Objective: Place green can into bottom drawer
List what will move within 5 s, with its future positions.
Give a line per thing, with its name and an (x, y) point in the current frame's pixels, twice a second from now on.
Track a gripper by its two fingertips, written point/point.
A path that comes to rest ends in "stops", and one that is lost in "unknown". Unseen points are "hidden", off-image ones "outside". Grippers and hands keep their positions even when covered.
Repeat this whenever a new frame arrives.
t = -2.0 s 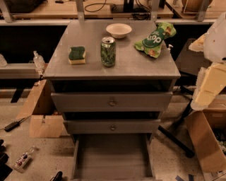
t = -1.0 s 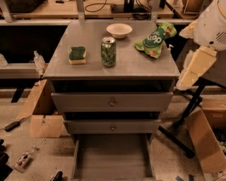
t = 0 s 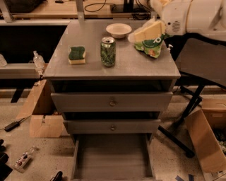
green can: (108, 52) (108, 52) (108, 52) (108, 52) (109, 52) (107, 53) (101, 53) (100, 52) (98, 51) (113, 67) (136, 94)
robot gripper: (130, 38)/(150, 2) (123, 38)/(146, 1) (116, 46)/(139, 13) (107, 54)/(129, 27) (99, 57)/(118, 33) (93, 57)/(107, 39) (91, 55)/(99, 43) (92, 54)/(97, 45) (89, 54)/(94, 43) (104, 72)/(108, 58) (126, 100)/(131, 84)

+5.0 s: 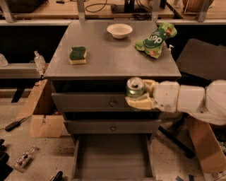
green can: (136, 94) (137, 106) (138, 117) (134, 126) (130, 135) (122, 144) (107, 153) (101, 156) (99, 157) stops
robot gripper: (126, 100)/(131, 84) (128, 111)/(133, 96) (130, 122)/(134, 108) (126, 131)/(130, 118) (123, 141)/(126, 128) (116, 150)/(119, 137) (102, 159)/(105, 147) (95, 161)/(98, 150) (93, 162)/(96, 151) stops

